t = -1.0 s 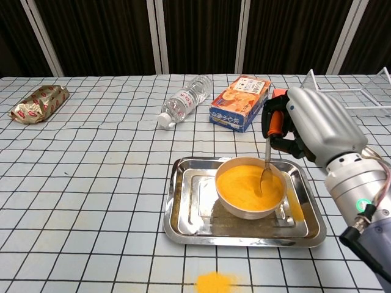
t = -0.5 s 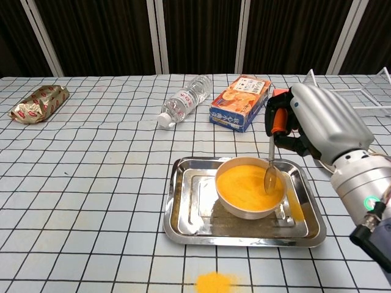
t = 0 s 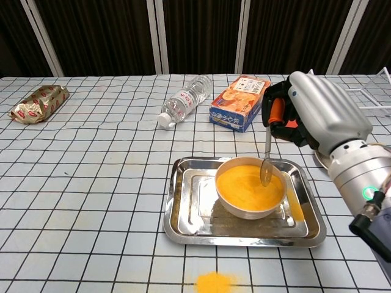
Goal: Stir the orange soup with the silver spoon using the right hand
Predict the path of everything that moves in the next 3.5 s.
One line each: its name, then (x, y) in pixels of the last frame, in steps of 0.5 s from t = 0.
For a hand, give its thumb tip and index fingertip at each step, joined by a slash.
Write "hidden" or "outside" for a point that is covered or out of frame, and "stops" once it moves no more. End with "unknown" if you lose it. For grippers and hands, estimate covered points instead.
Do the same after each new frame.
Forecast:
silver spoon: (268, 148) (269, 152) (272, 146) (302, 122) (364, 128) (360, 143) (351, 148) (332, 153)
right robot hand: (279, 101)/(266, 123) (277, 106)/(266, 128) (284, 98)/(271, 121) (316, 72)/(302, 95) (376, 82)/(362, 103) (368, 102)/(357, 120) (358, 108)/(348, 126) (348, 126)/(342, 104)

